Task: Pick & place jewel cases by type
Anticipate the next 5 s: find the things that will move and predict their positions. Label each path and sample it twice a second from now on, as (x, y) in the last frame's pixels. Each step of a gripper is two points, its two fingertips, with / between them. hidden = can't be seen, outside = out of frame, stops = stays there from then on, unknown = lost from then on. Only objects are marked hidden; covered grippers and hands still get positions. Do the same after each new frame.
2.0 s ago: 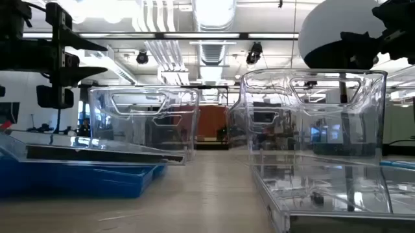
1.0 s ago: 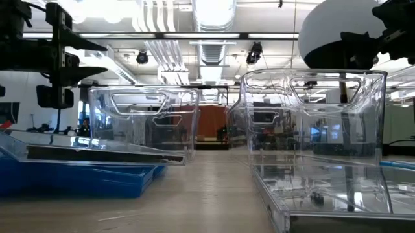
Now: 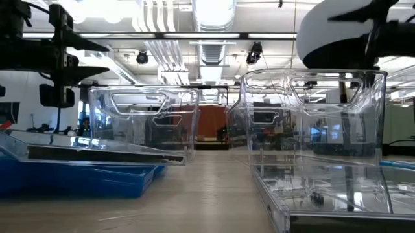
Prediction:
clear jewel case with black spine: (88, 150) (88, 150) (88, 150) (88, 150) (88, 150) (88, 150) (88, 150) (88, 150) (88, 150) (96, 150) (109, 141)
blue disc case: (71, 177) (71, 177) (71, 177) (71, 177) (71, 177) (71, 177) (71, 177) (71, 177) (71, 177) (79, 179) (83, 166)
robot's left gripper: (106, 79)/(107, 63) (106, 78)/(107, 62) (106, 72)/(108, 58) (104, 38)/(100, 21) (41, 39)/(33, 12) outside outside (10, 138)/(17, 117) (19, 150)/(27, 128) (30, 162)/(36, 140) (34, 127)/(38, 96)
robot's right gripper: (326, 19)/(320, 44) (299, 45)/(307, 69) outside outside outside (282, 62)/(338, 110) (171, 83)/(219, 132) (158, 105)/(201, 144) (147, 99)/(185, 136) (138, 130)/(180, 172) (132, 145)/(175, 190)

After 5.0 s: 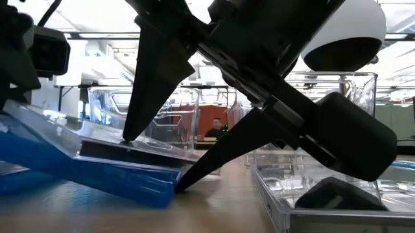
clear jewel case with black spine: (109, 141) (101, 149) (92, 157) (87, 150) (81, 143) (84, 140) (98, 142) (101, 118) (95, 76) (71, 65) (52, 61)
blue disc case: (83, 166) (80, 176) (77, 186) (72, 181) (68, 176) (63, 177) (57, 186) (55, 186) (55, 179) (50, 179) (61, 183)
robot's left gripper: (34, 127)/(38, 96) outside/(1, 87) outside (46, 133)/(49, 105) (26, 149)/(31, 122) (12, 170)/(20, 144) (32, 132)/(31, 96) (47, 110)/(38, 70) (47, 133)/(32, 104) (21, 157)/(2, 132) (44, 142)/(29, 117)
robot's right gripper: (132, 145)/(175, 190) (130, 148)/(176, 193) (129, 148)/(175, 194) (129, 151)/(177, 197) (125, 149)/(173, 196) (102, 135)/(145, 181) (98, 136)/(149, 184) (85, 128)/(146, 180) (40, 77)/(125, 148) (12, 20)/(100, 98) outside/(7, 34)

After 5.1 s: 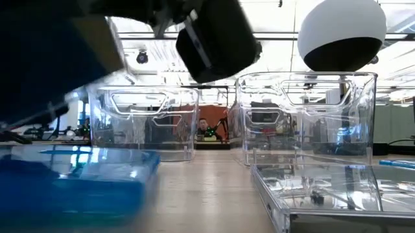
clear jewel case with black spine: (49, 60) (47, 37) (46, 15) (129, 48) (145, 111) (143, 137) (141, 154) stops
clear plastic bin: (303, 120) (303, 120) (303, 120) (303, 120) (303, 120) (303, 120) (303, 120) (305, 113) (311, 97) (317, 105) (320, 109)
robot's left gripper: (48, 125)/(32, 97) (67, 65)/(55, 39) outside outside outside outside (47, 22)/outside outside outside outside outside
robot's right gripper: outside outside outside (157, 50)/(158, 50) (151, 93)/(160, 101) (163, 71)/(187, 87) (180, 13)/(205, 45) (203, 49)/(231, 88) (161, 72)/(207, 127) (164, 68)/(205, 118) (163, 67)/(216, 122)

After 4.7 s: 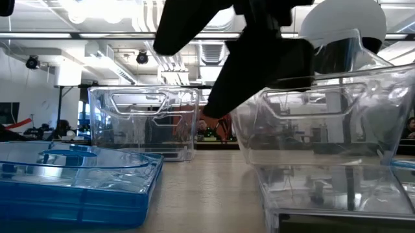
clear plastic bin: (319, 107) (320, 110) (322, 114) (321, 114) (304, 120) (290, 123) stops
clear jewel case with black spine: (342, 197) (344, 200) (360, 212) stops
robot's left gripper: outside outside outside outside outside outside outside outside outside/(4, 123) outside outside
robot's right gripper: (169, 54)/(213, 114) (169, 45)/(219, 104) (212, 21)/(241, 51) outside (361, 92)/(409, 94) (278, 38)/(317, 56) (154, 68)/(206, 109) (137, 107)/(182, 140) (114, 167)/(169, 202) (112, 171)/(166, 203) (118, 180)/(172, 209)

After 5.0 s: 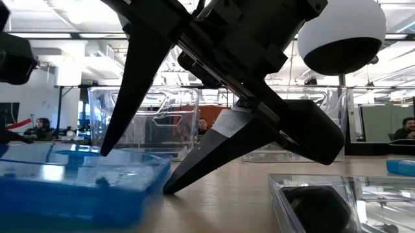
blue disc case: (74, 184) (68, 168) (65, 147) (65, 133) hidden (262, 82) (285, 136) (285, 155) stops
robot's left gripper: outside (24, 156)/(40, 129) (36, 151)/(46, 129) (41, 50)/(41, 49) (188, 7)/(188, 6) (246, 74)/(248, 69) (216, 94)/(226, 89) (120, 15)/(127, 3) outside outside outside
robot's right gripper: (118, 180)/(172, 209) (108, 174)/(159, 204) (95, 148)/(145, 182) outside outside outside outside outside outside/(194, 4) (100, 105)/(138, 142) (96, 123)/(134, 155)

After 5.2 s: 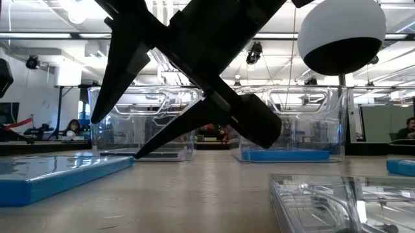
blue disc case: (285, 155) (285, 155) (285, 155) (285, 155) (285, 155) (285, 155) (285, 155) (284, 155) (277, 153) stops
blue disc case: (49, 175) (54, 176) (59, 178) (64, 172) (67, 138) (60, 98) (131, 66) (257, 41) (274, 40) (264, 57) (256, 81)
clear plastic bin: (289, 124) (289, 124) (289, 124) (289, 124) (289, 124) (289, 124) (288, 124) (287, 125) (279, 127) (275, 127) (275, 124)
robot's left gripper: outside outside/(11, 155) (19, 168)/(30, 153) outside (30, 180)/(40, 158) (45, 185)/(52, 165) (74, 120)/(77, 98) (81, 58)/(81, 30) (94, 20)/outside (91, 26)/outside (91, 30)/(91, 3)
robot's right gripper: (98, 125)/(135, 155) (107, 160)/(145, 188) (107, 163)/(142, 193) (110, 164)/(143, 194) (105, 172)/(146, 205) (34, 35)/(68, 77) (148, 8)/(149, 9) (277, 28)/(277, 28) (254, 39)/(254, 39) (255, 69)/(255, 69) (249, 80)/(250, 80)

